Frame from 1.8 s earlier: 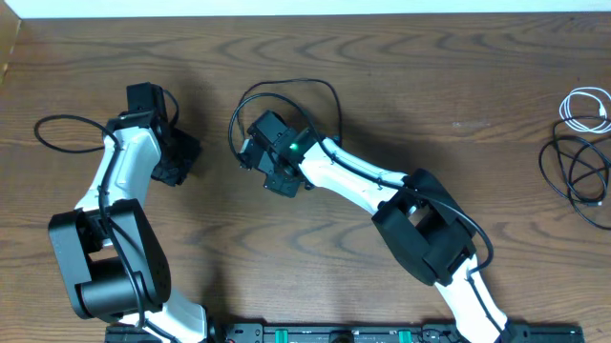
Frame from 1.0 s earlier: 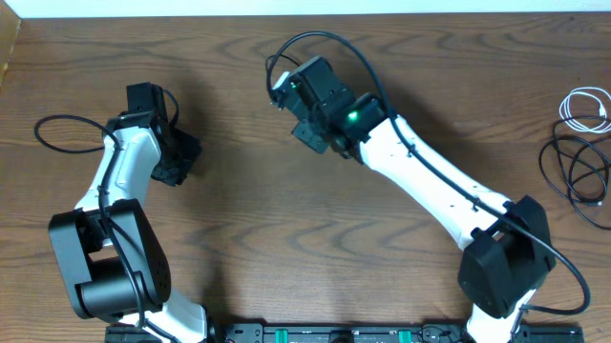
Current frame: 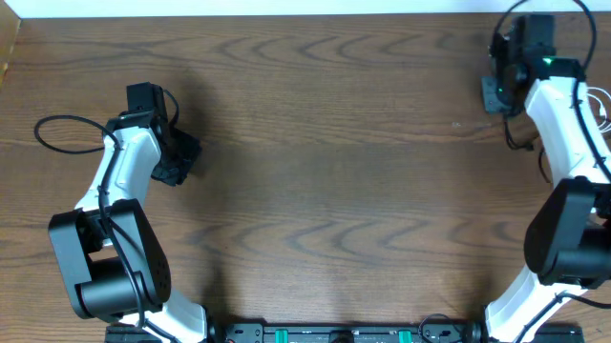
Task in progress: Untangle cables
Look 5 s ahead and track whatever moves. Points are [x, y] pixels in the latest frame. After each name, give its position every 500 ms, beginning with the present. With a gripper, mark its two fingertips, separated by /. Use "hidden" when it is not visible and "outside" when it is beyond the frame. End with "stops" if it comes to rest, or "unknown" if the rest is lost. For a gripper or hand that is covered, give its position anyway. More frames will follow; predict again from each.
robot's left gripper: [185, 173]/[193, 158] [188, 172]/[197, 157] [187, 176]/[203, 151] [183, 179]/[206, 143] stops
robot's right gripper: [501, 96]/[501, 96] [488, 124]/[518, 123] [479, 124]/[527, 123] [479, 125]/[526, 123] [479, 125]/[526, 123] [479, 125]/[526, 123] [491, 108]/[543, 106] [572, 78]/outside [495, 172]/[560, 168] [474, 236]/[531, 232] [475, 186]/[535, 185]

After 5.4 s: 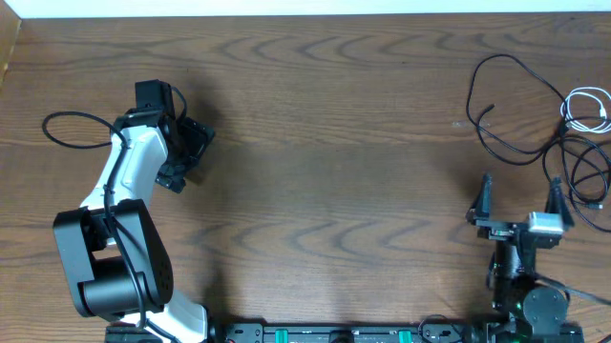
robot's left gripper: [184, 179]/[206, 143] [183, 179]/[206, 143] [184, 179]/[206, 143] [183, 179]/[206, 143] [183, 179]/[206, 143] [179, 176]/[202, 138] [155, 220]/[184, 185] [161, 200]/[195, 175] [163, 224]/[200, 203] [166, 246]/[204, 224] [175, 200]/[222, 194]
robot's right gripper: [485, 175]/[548, 179] [470, 188]/[525, 192] stops

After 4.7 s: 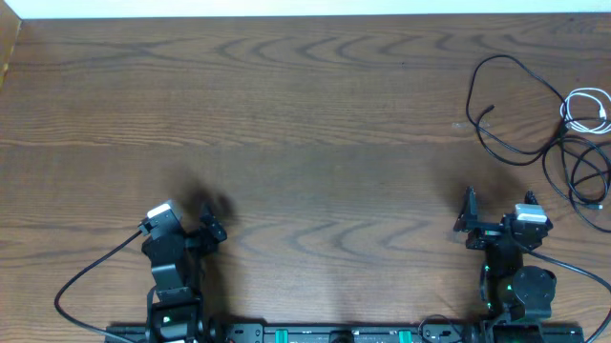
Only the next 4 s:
robot's left gripper: [168, 226]/[208, 208] [169, 196]/[219, 192] stops

